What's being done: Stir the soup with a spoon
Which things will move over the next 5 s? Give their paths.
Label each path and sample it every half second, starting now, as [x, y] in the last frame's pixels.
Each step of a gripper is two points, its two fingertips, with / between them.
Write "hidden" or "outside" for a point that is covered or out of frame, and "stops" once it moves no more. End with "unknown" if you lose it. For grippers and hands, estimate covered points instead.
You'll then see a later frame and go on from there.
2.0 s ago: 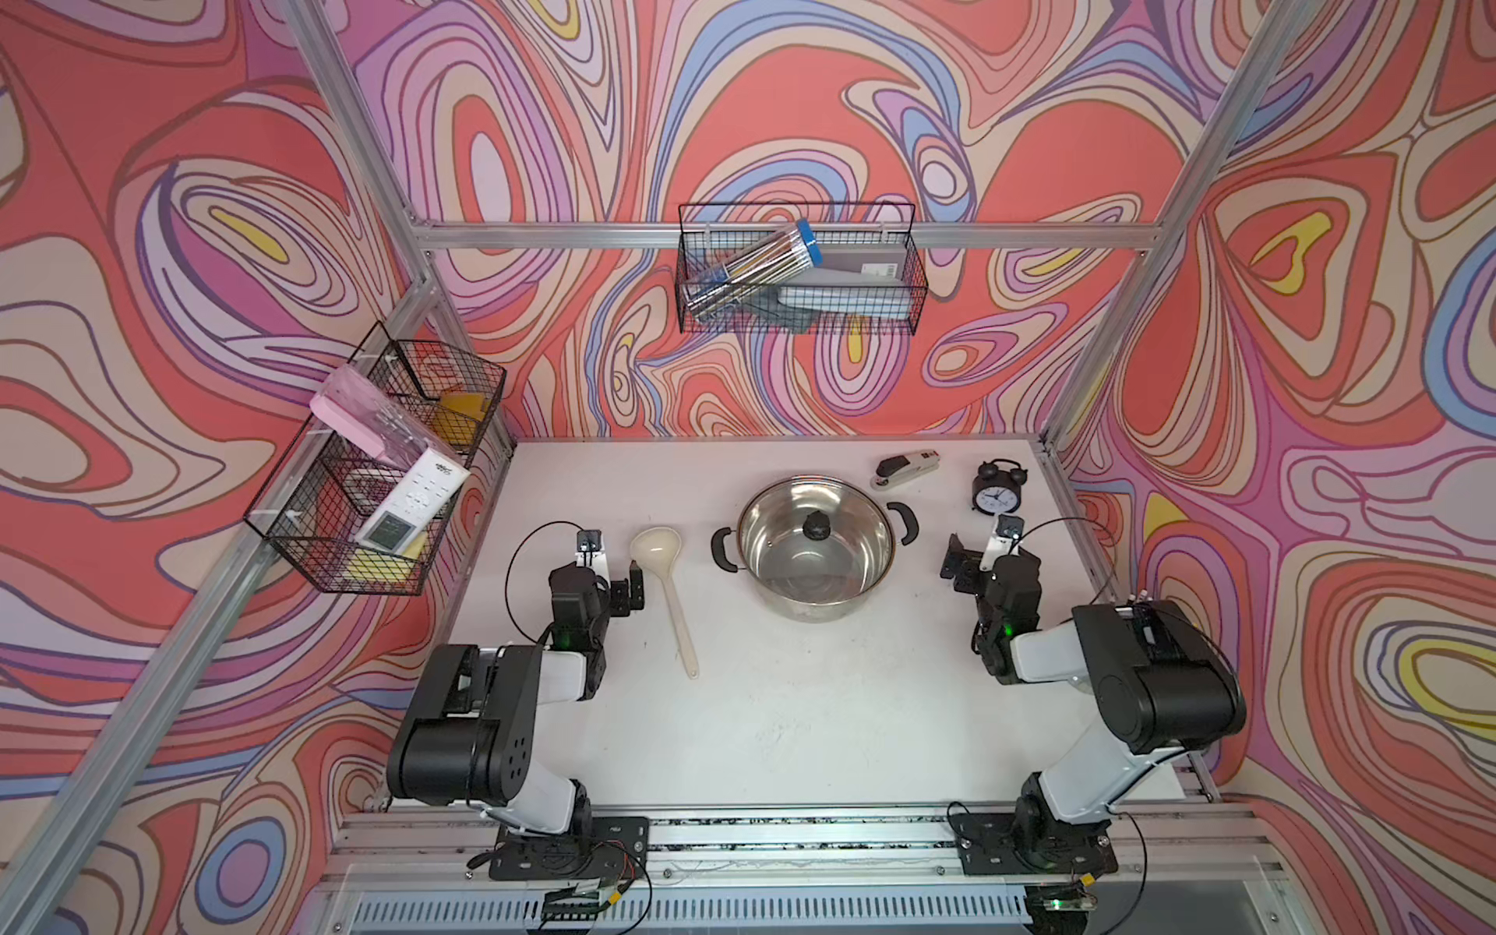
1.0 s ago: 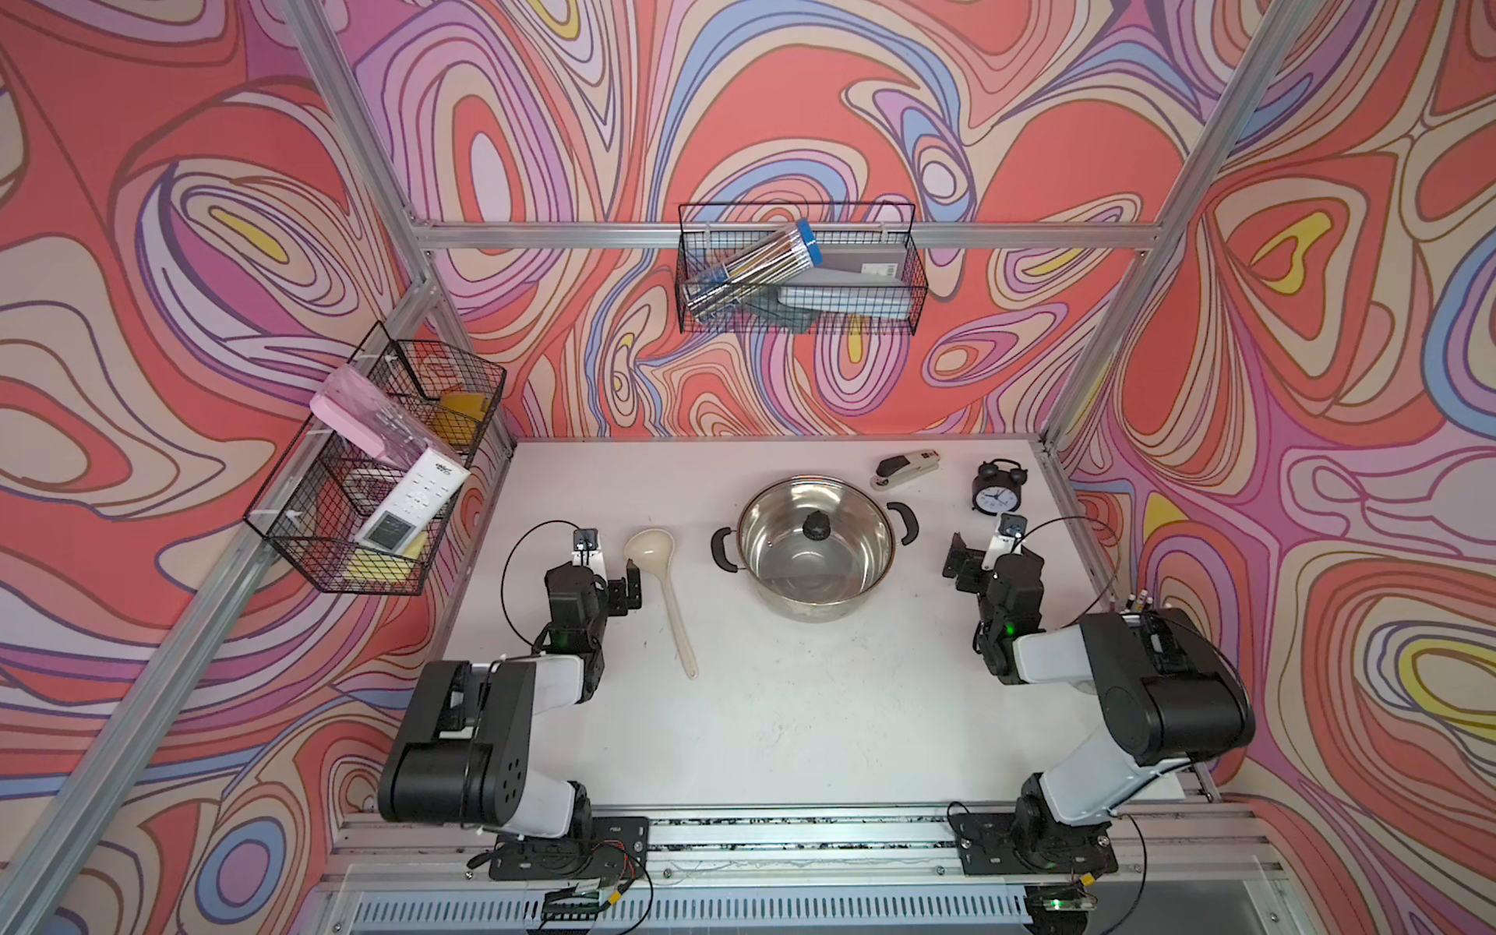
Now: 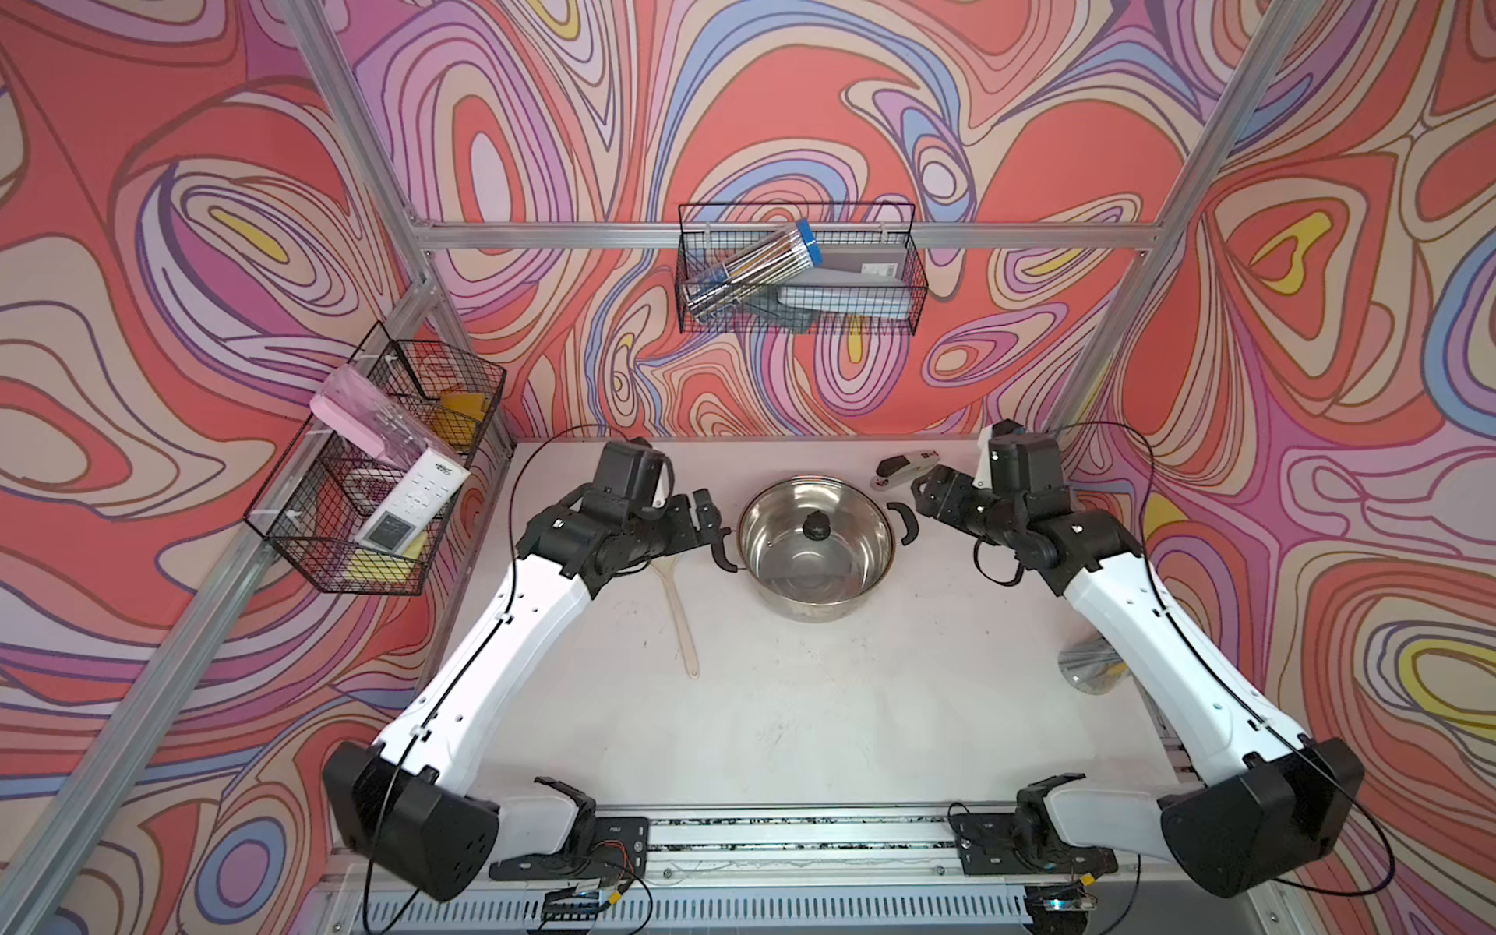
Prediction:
glass pot lid with black knob: [813, 535] [813, 535] [813, 535] [817, 535] [821, 532] [816, 503] [732, 510] [591, 610] [581, 645] stops
robot's left gripper: [659, 535]/[719, 517] [785, 513]/[836, 512] [797, 525]/[834, 526] [808, 526]/[839, 528] [820, 525]/[832, 525] [825, 501]/[840, 503] [721, 477]/[740, 476] [579, 611]/[597, 602] [572, 634]/[587, 623] [570, 640]/[602, 617] [541, 591]/[587, 553]
robot's right gripper: [917, 486]/[961, 504] [920, 494]/[963, 507] [925, 501]/[969, 516] [923, 507]/[966, 519] [925, 511]/[970, 522] [926, 514]/[971, 526] [923, 510]/[967, 521] [829, 525]/[869, 528] [779, 561]/[819, 557] [772, 582]/[813, 575] [709, 600]/[745, 588]

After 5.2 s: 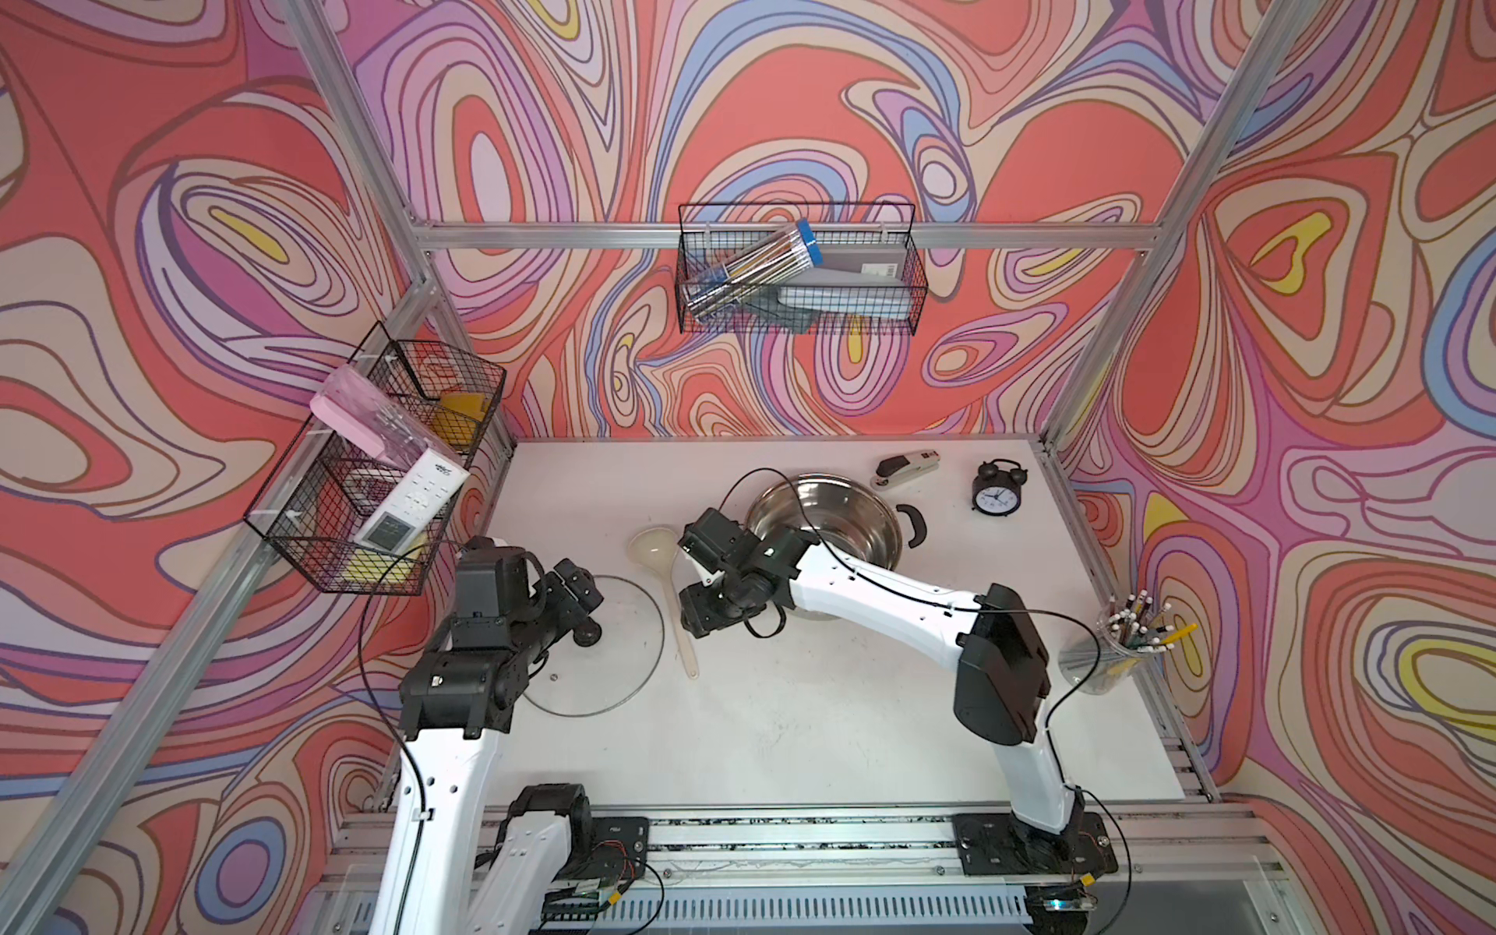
cream ladle spoon: [669, 594] [669, 594] [671, 592] [673, 591] [669, 561] [663, 527] [657, 532] [647, 539] [646, 535] [654, 517] [680, 455]
robot's left gripper: [542, 615]/[589, 575] [567, 651]/[614, 614] [570, 658]/[617, 622] [571, 662]/[619, 624] [595, 664]/[631, 629] [622, 599]/[638, 572] [654, 569]/[666, 549] [652, 570]/[662, 554] [656, 564]/[660, 558] [666, 542]/[667, 538] [708, 468]/[708, 465]
robot's right gripper: [686, 623]/[718, 611] [672, 636]/[696, 627] [678, 639]/[699, 631] [680, 634]/[688, 632] [682, 610]/[691, 607] [680, 579]/[689, 576] [674, 583]/[684, 580] [664, 594]/[674, 591] [659, 593]/[669, 591] [661, 574]/[698, 565] [744, 495]/[763, 509]

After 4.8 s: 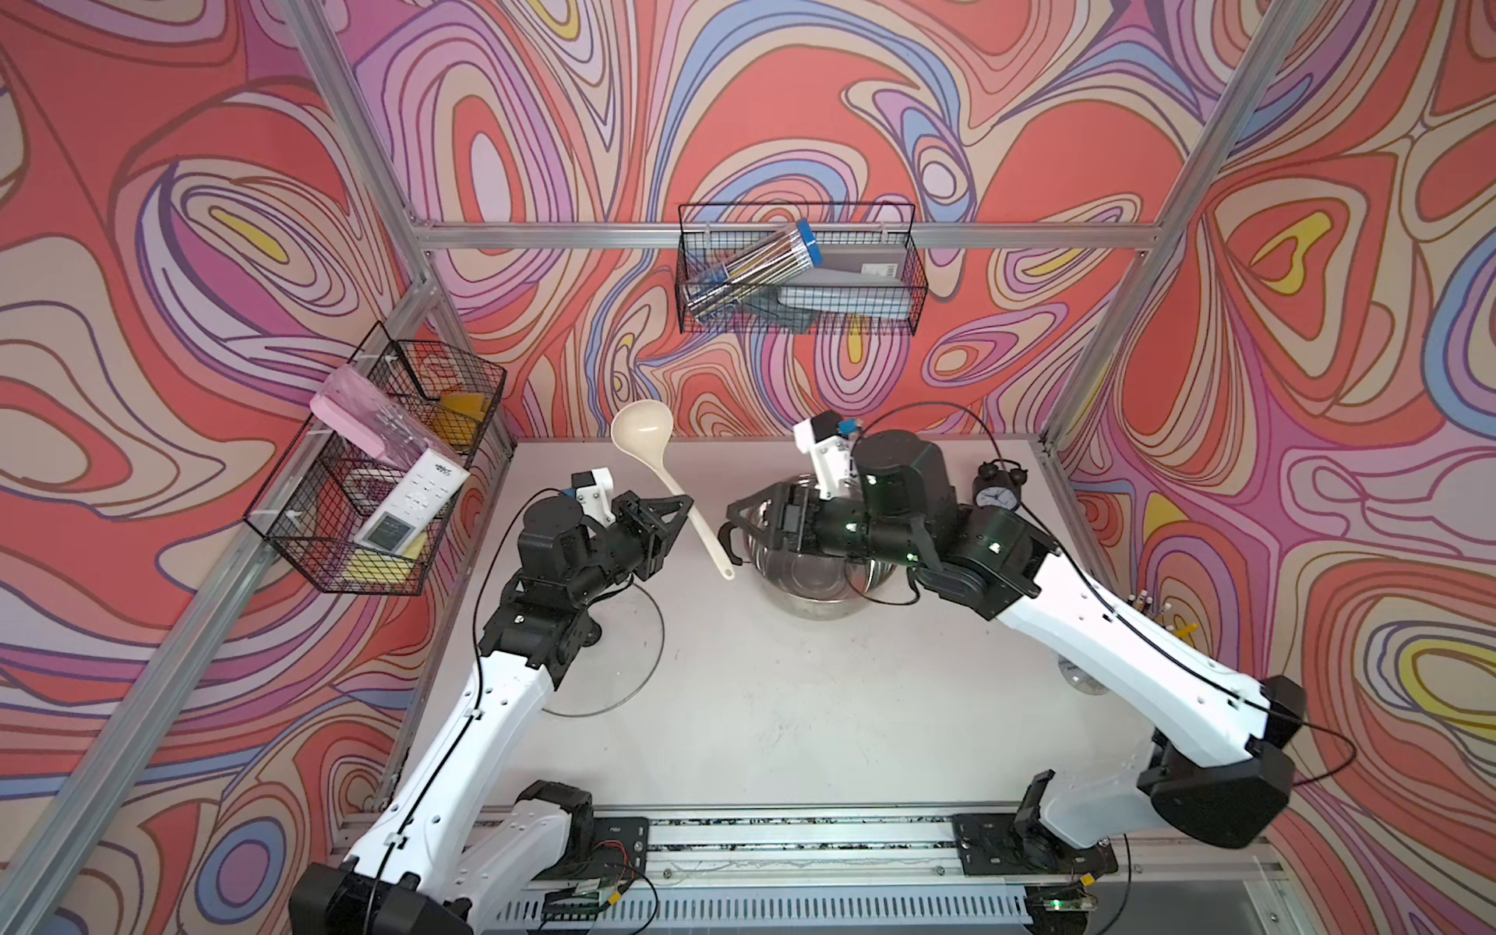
cream ladle spoon: [671, 482] [686, 433] [677, 437] [682, 440] [682, 442] [682, 434] [681, 430] [705, 426] [815, 476] [847, 539] [826, 543]
robot's left gripper: [689, 504]/[690, 501] [707, 448]/[706, 445] [696, 461]/[695, 458] [703, 462]/[702, 459] [703, 465]/[702, 462] [704, 459]/[703, 456] [703, 457]/[702, 454] [707, 500]/[700, 463] [658, 541]/[711, 511] [690, 560]/[758, 554] [687, 564]/[755, 560]
robot's right gripper: [729, 513]/[762, 519] [727, 486]/[738, 502] [732, 480]/[745, 496] [721, 492]/[732, 504] [729, 491]/[743, 504] [720, 502]/[731, 512] [713, 508]/[717, 512] [730, 485]/[733, 486] [843, 535]/[848, 534] [879, 579]/[883, 577] [852, 569]/[857, 568]

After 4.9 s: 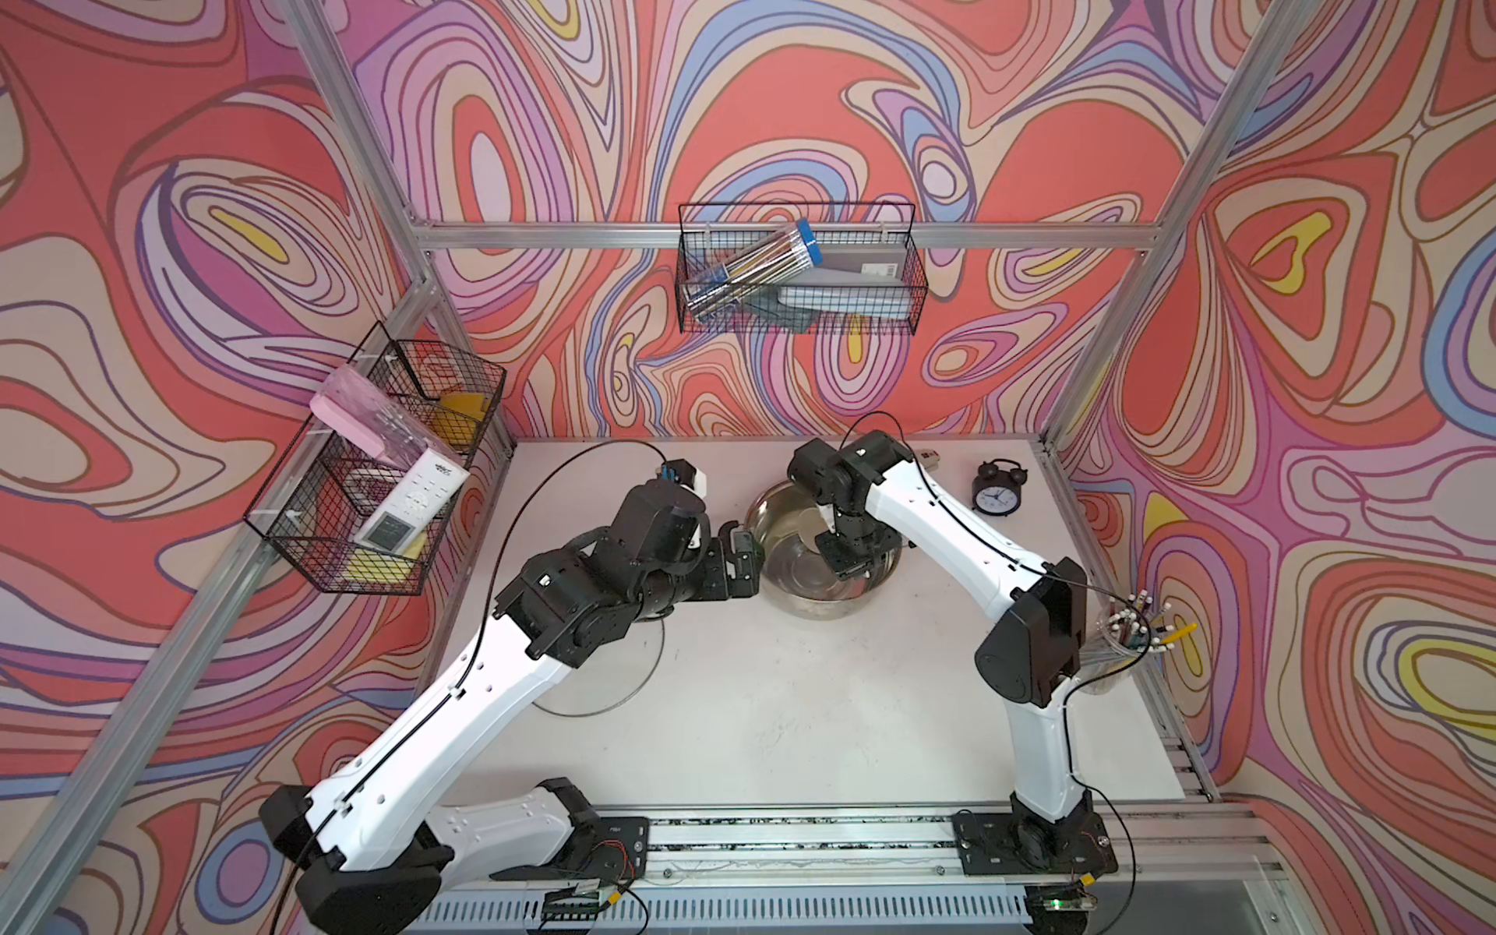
cream ladle spoon: [832, 538] [801, 564] [829, 581] [852, 563] [832, 535] [806, 563] [836, 574] [861, 558] [830, 531] [811, 570] [856, 591]
robot's right gripper: [858, 574]/[862, 572] [824, 597]/[828, 594] [867, 622]/[871, 620] [894, 600]/[898, 598] [859, 567]/[864, 565] [831, 603]/[835, 601] [871, 629]/[876, 628] [892, 596]/[897, 594] [852, 568]/[857, 567] [839, 609]/[843, 607] [886, 627]/[890, 625]

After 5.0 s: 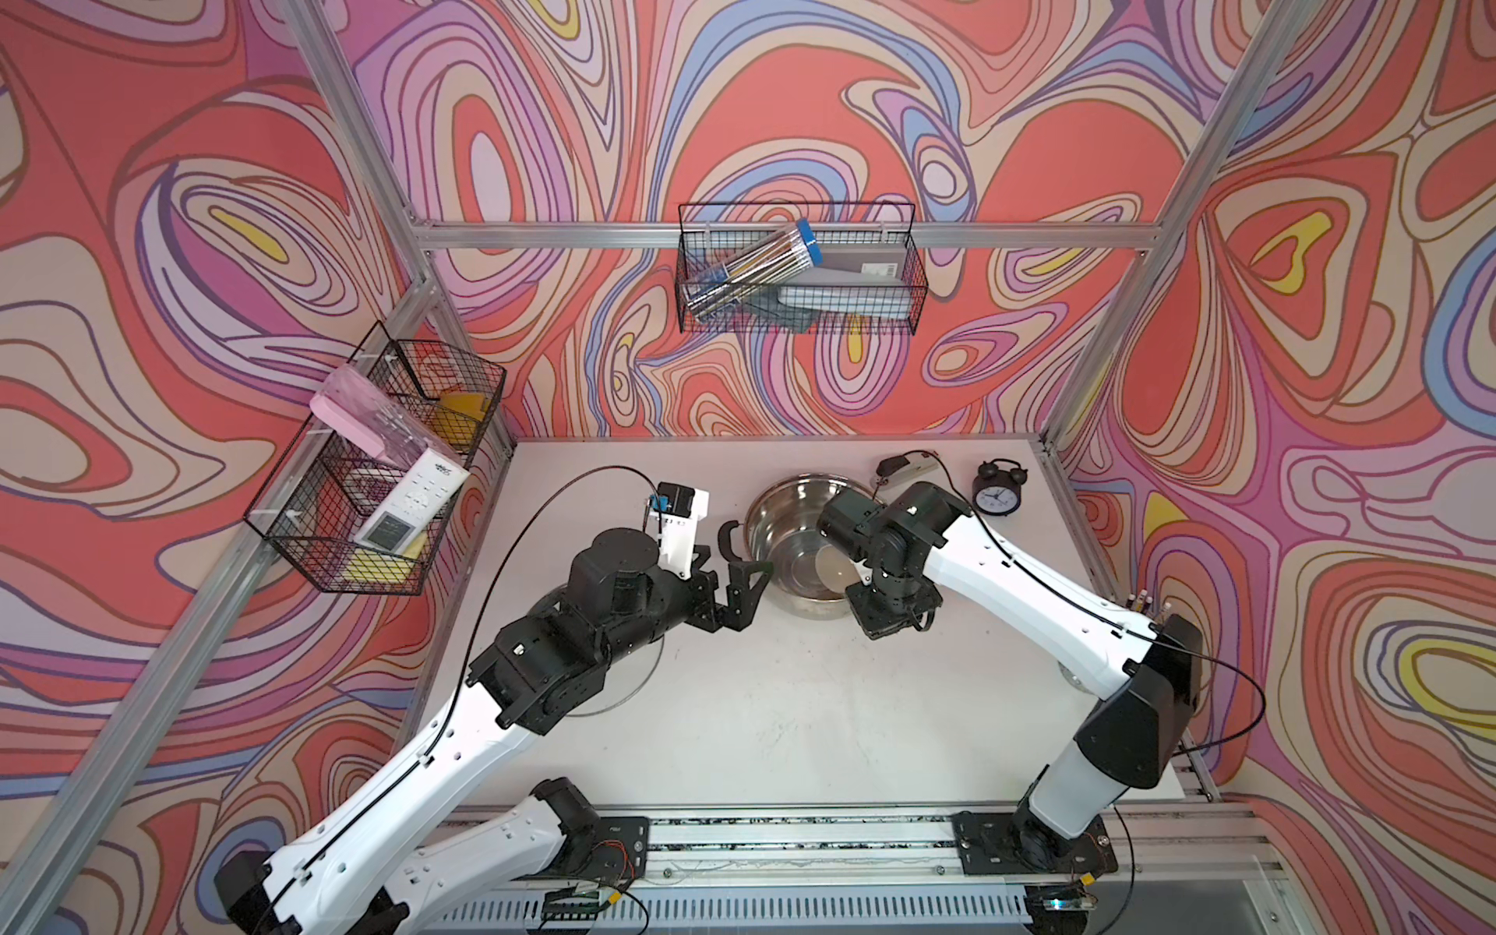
cream ladle spoon: [856, 591] [854, 560] [836, 543] [832, 568] [862, 558] [869, 561] [860, 573] [850, 584] [846, 561] [825, 547] [826, 571]
robot's right gripper: [886, 627]/[890, 625] [900, 595]/[904, 594] [853, 574]/[857, 572] [865, 605]/[869, 603] [907, 607]/[912, 605] [872, 562]/[876, 561] [834, 585]/[838, 583] [875, 618]/[879, 617] [898, 597]/[902, 595] [846, 573]/[850, 571] [848, 611]/[852, 610]

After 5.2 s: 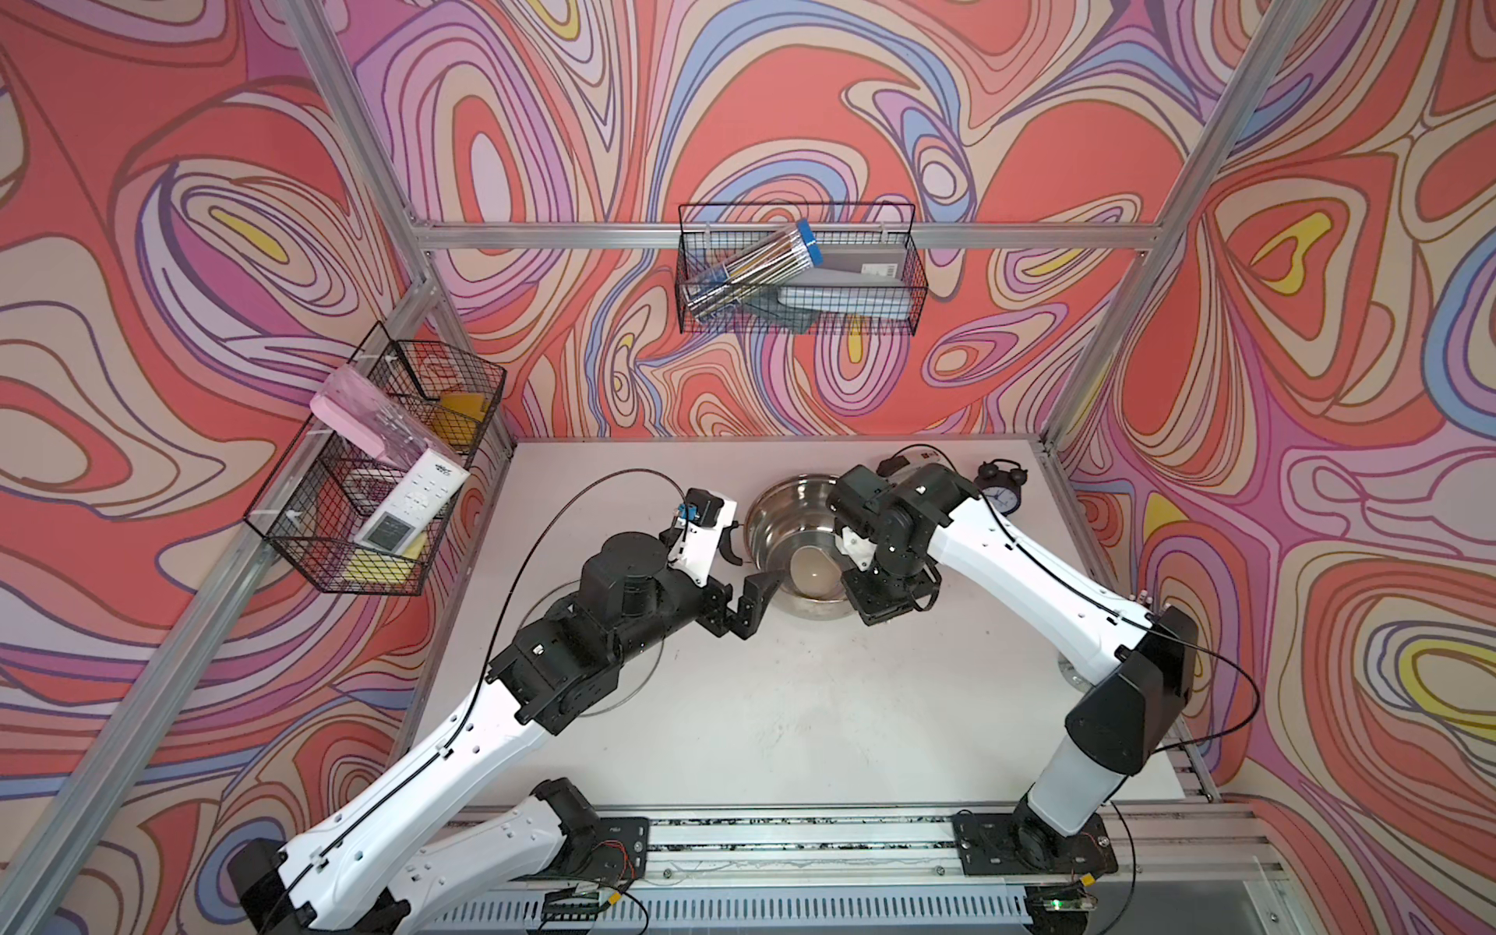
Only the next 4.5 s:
cream ladle spoon: [839, 584] [872, 556] [839, 531] [823, 570] [866, 568] [850, 567] [821, 566] [830, 562] [865, 555] [840, 530]
robot's right gripper: [871, 620]/[875, 618] [897, 592]/[902, 590] [860, 569]/[864, 567] [849, 604]/[853, 603] [896, 611]/[900, 609] [876, 569]/[880, 567] [834, 577]/[838, 576] [864, 616]/[868, 614] [900, 599]/[904, 598] [859, 563]/[863, 561]

